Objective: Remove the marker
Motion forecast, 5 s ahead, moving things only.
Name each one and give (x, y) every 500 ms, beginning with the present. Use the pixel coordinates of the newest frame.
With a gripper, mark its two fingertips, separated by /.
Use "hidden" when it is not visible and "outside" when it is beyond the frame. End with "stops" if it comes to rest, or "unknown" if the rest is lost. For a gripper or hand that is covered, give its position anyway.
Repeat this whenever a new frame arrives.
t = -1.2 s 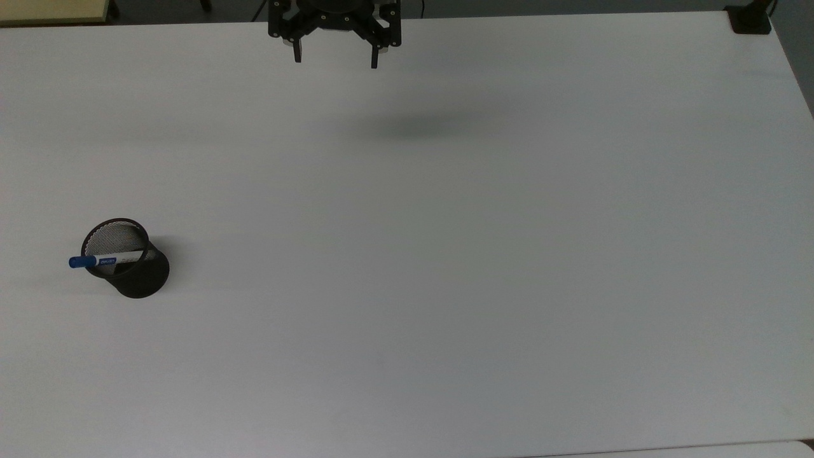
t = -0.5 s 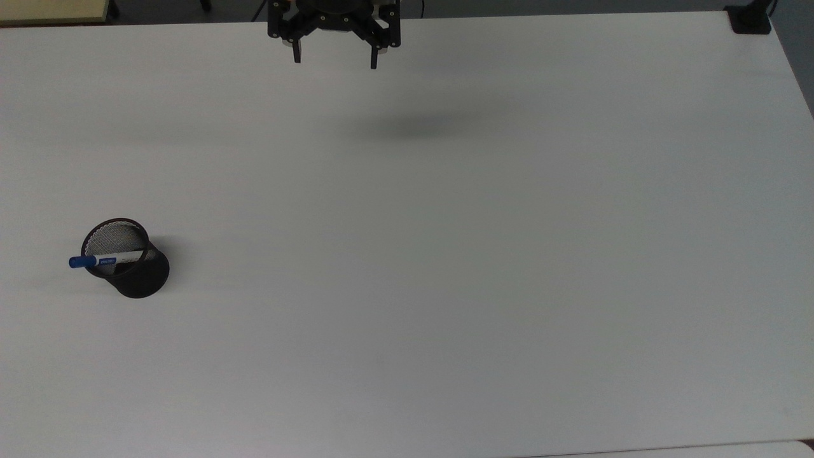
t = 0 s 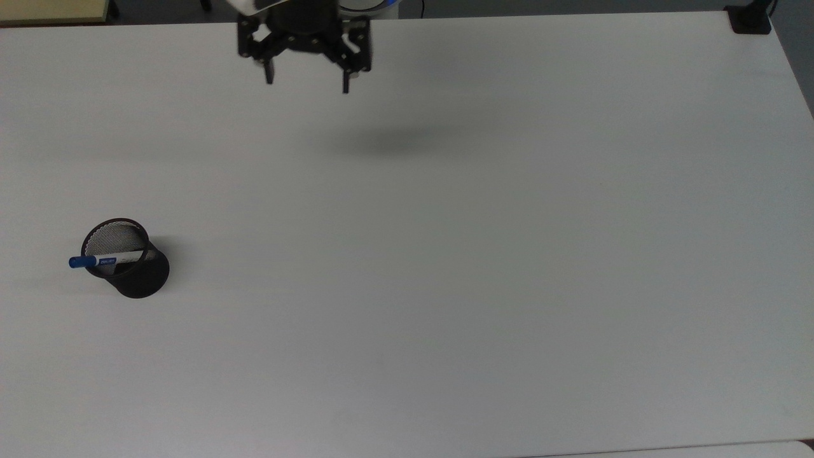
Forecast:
white marker with blue cap: (112, 258) (112, 258) (112, 258) (112, 258) (112, 258) (112, 258) (112, 258) (111, 259) (98, 258) (76, 247) (105, 232)
gripper: (276, 77)/(345, 85) (181, 142)/(247, 158) (108, 189)/(171, 210) (79, 219)/(139, 243) (61, 247)/(113, 270) (55, 252)/(97, 272) (66, 265)/(90, 276) (75, 271)/(86, 275) (67, 271)/(78, 276) (27, 251)/(39, 257) (57, 249)/(71, 254)

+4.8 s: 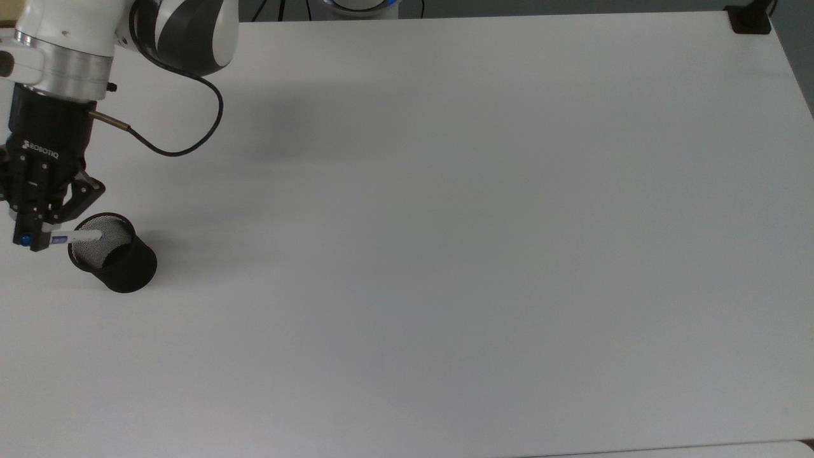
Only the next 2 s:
white marker with blue cap: (62, 237) (171, 225) (258, 225) (279, 239) (279, 244)
gripper: (21, 244)/(35, 249) (134, 242)/(148, 246) (239, 254)/(251, 256) (259, 263)/(286, 266) (293, 227)/(357, 232)

